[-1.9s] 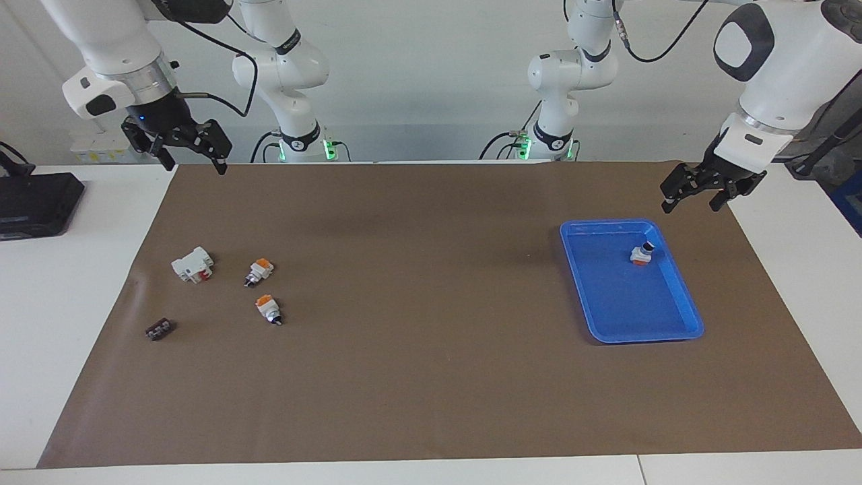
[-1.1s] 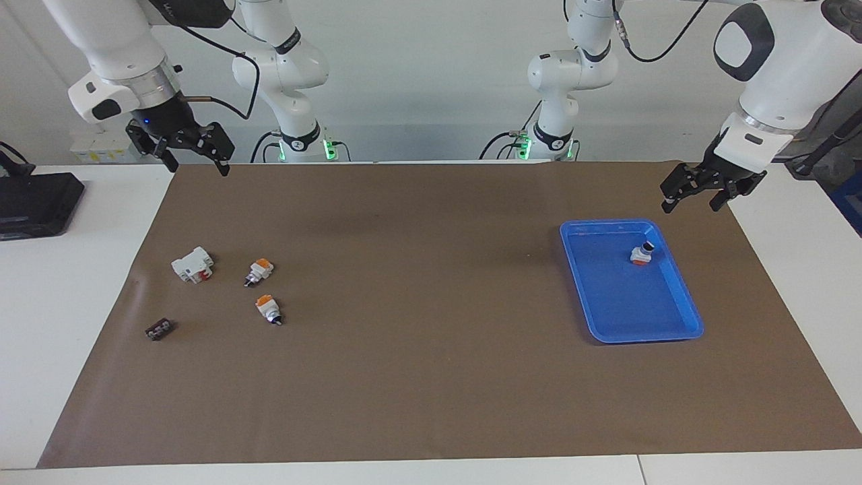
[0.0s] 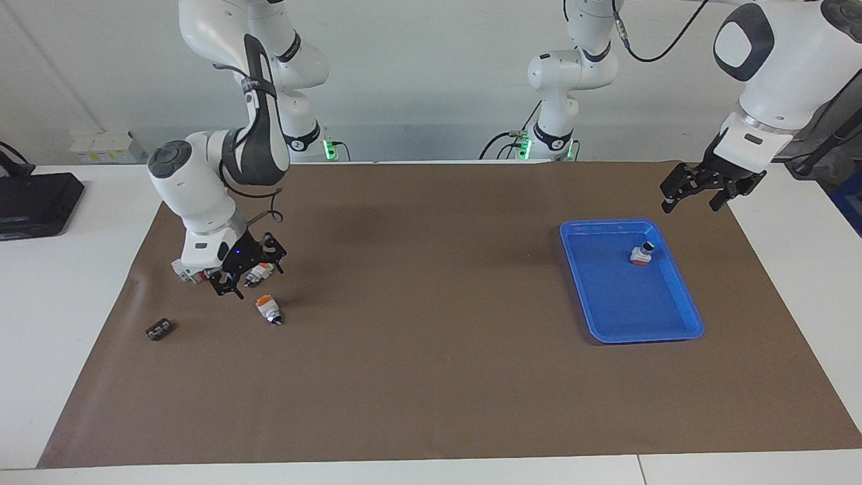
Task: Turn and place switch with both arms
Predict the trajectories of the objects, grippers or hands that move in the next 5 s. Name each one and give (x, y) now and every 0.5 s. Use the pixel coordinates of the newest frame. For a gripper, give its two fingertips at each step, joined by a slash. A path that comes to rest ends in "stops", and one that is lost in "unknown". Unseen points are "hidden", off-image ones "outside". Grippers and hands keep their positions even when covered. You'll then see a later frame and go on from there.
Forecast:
white and orange rotary switch: (269, 310) (269, 310) (269, 310) (281, 306) (316, 288) (404, 251) (468, 224) (501, 197) (504, 186) stops
robot's left gripper: (668, 209)/(713, 207) (667, 207)/(712, 205) (673, 206)/(718, 204) (671, 206)/(716, 204) (668, 203)/(712, 200) (650, 201)/(686, 202) (619, 203)/(642, 202) (601, 200)/(609, 197) (563, 183)/(569, 178) (532, 175)/(539, 165) (528, 177)/(534, 167)
robot's right gripper: (244, 297)/(280, 274) (247, 321)/(281, 298) (252, 325)/(283, 303) (277, 318)/(287, 305) (315, 301)/(323, 286) (405, 267)/(408, 251) (474, 243)/(477, 230) (503, 201)/(507, 188) stops

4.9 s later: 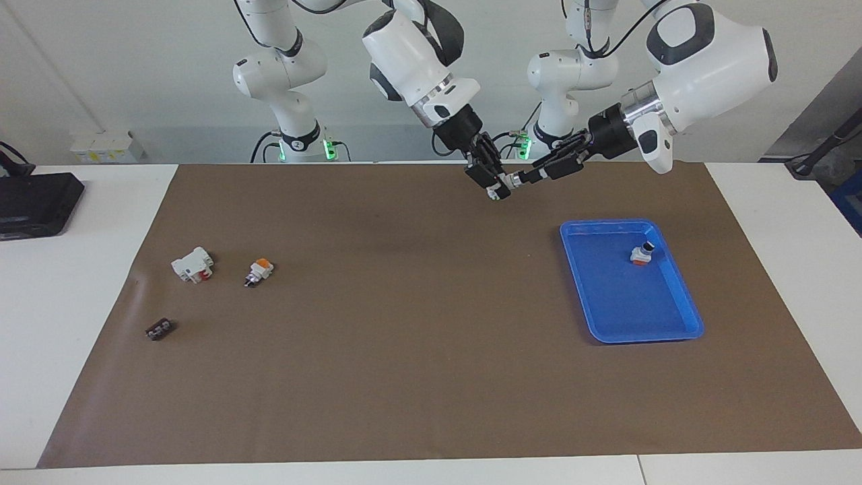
robot's left gripper: (530, 178)/(535, 168) (519, 176)/(524, 168) (517, 179)/(519, 176) (518, 178)/(518, 177) (517, 178)/(519, 177) (518, 177)/(520, 177) (518, 176)/(520, 178) (517, 178)/(520, 181) (524, 177)/(527, 180) stops

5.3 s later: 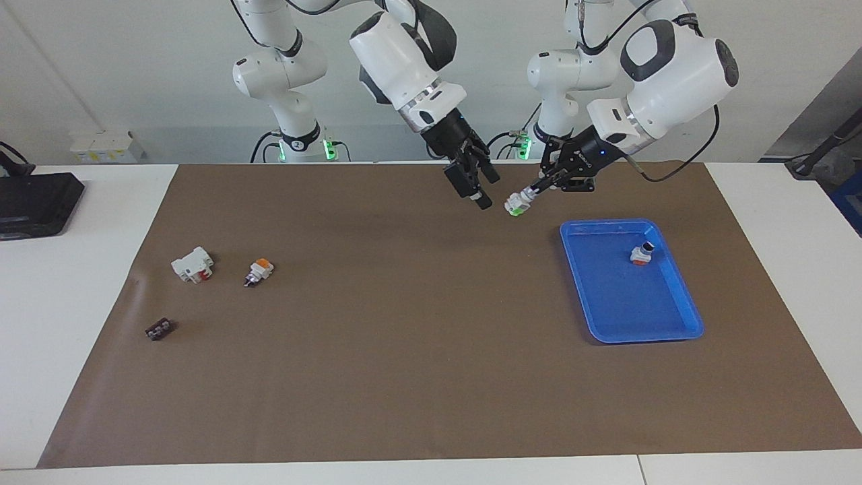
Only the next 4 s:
white and orange rotary switch: (520, 201) (571, 214) (620, 229) (626, 256) (619, 268) stops
robot's left gripper: (536, 186)/(539, 189) (584, 198)/(588, 200) (633, 209)/(637, 210) (634, 242)/(638, 243) (627, 256)/(630, 256) (623, 253)/(632, 252) (636, 253)/(673, 250) (649, 225)/(691, 224) (634, 190)/(680, 189)
robot's right gripper: (488, 208)/(496, 184) (406, 255)/(429, 226) (313, 286)/(353, 257) (253, 274)/(303, 258) (177, 203)/(230, 201) (155, 178)/(205, 182) (161, 179)/(211, 182) (163, 178)/(213, 181) (168, 174)/(217, 177)

